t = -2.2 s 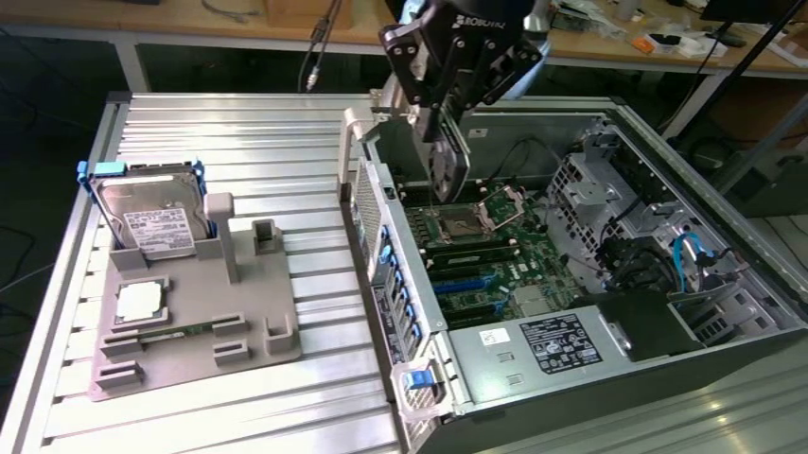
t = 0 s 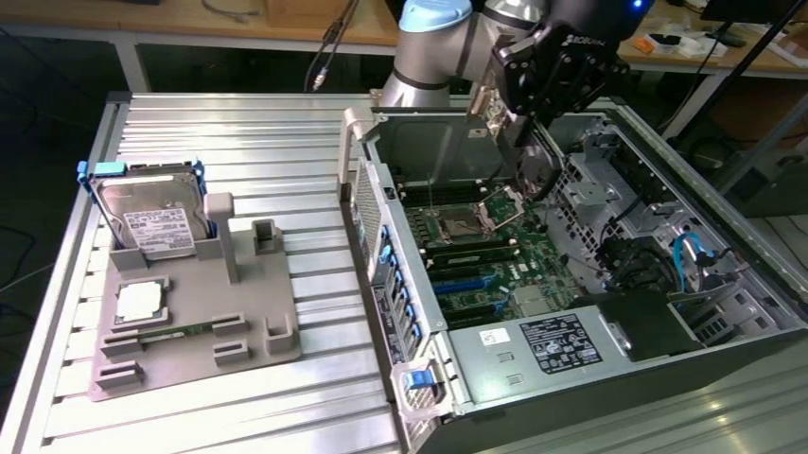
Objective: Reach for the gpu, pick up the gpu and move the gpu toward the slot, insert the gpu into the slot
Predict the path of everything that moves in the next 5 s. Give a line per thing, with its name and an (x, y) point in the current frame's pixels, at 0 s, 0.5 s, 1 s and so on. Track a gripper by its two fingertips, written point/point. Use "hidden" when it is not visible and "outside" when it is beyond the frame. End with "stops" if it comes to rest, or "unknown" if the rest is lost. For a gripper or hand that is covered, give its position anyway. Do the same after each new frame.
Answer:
graphics card: (519, 141) (528, 140) (537, 139) (540, 139) (540, 139) (539, 139) (537, 139) (535, 138) stops
gripper: (532, 139)/(518, 139) (548, 139)/(535, 139) (550, 139)/(536, 139) stops

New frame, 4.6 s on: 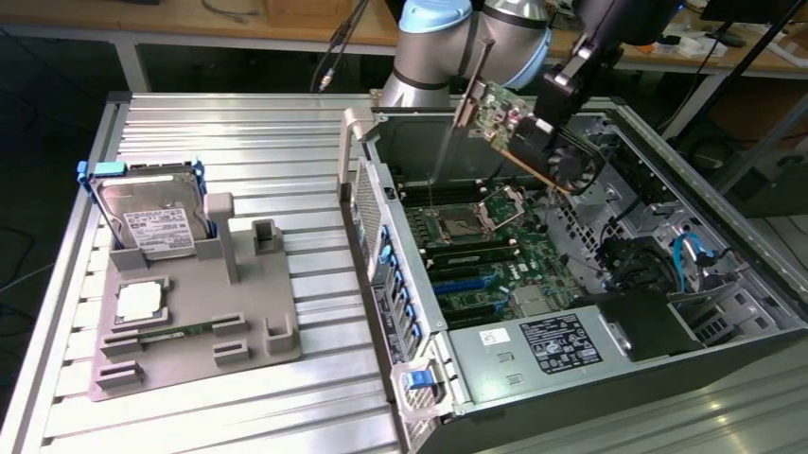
graphics card: (532, 137) (530, 138) (528, 139) (527, 140) (526, 141) (524, 143) (523, 144) (522, 145) (519, 154) (514, 175) (508, 195)
gripper: (544, 138)/(537, 144) (543, 138)/(538, 146) (542, 139)/(538, 147) (541, 139)/(539, 148) (541, 140)/(540, 149) (540, 140)/(541, 150) (539, 141)/(542, 151) (538, 143)/(542, 153) (536, 146)/(542, 157) (541, 159)/(548, 169) (523, 192)/(529, 203)

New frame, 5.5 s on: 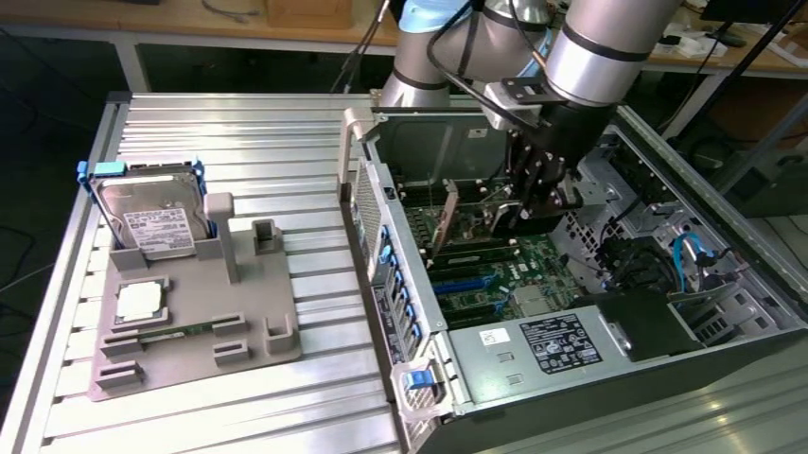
graphics card: (502, 216) (500, 220) (497, 224) (495, 228) (492, 232) (491, 233) (490, 235) (488, 237) (483, 239) stops
gripper: (510, 214)/(516, 225) (507, 219)/(513, 229) (504, 224)/(510, 234) (501, 229)/(507, 239) (500, 231)/(505, 241) (500, 231)/(505, 241) (500, 231)/(505, 242) (498, 235)/(503, 245) (492, 237)/(497, 247) (490, 240)/(495, 251) (491, 243)/(496, 254)

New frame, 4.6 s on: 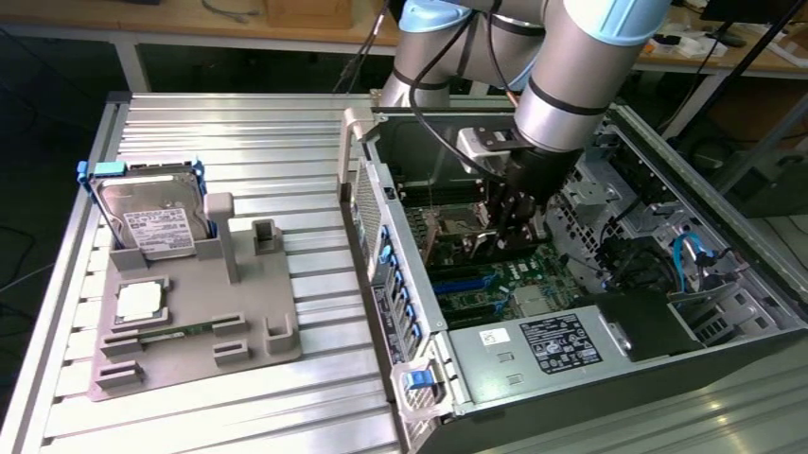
graphics card: (478, 241) (478, 243) (478, 246) (477, 248) (476, 251) (476, 253) (475, 256) (472, 257) (470, 258) stops
gripper: (490, 241)/(495, 251) (491, 243)/(496, 254) (489, 245)/(493, 256) (484, 247)/(489, 257) (485, 250)/(490, 261) (487, 254)/(492, 265) (487, 256)/(492, 267) (486, 257)/(491, 268) (484, 258)/(489, 269) (480, 258)/(485, 269) (476, 259)/(481, 270)

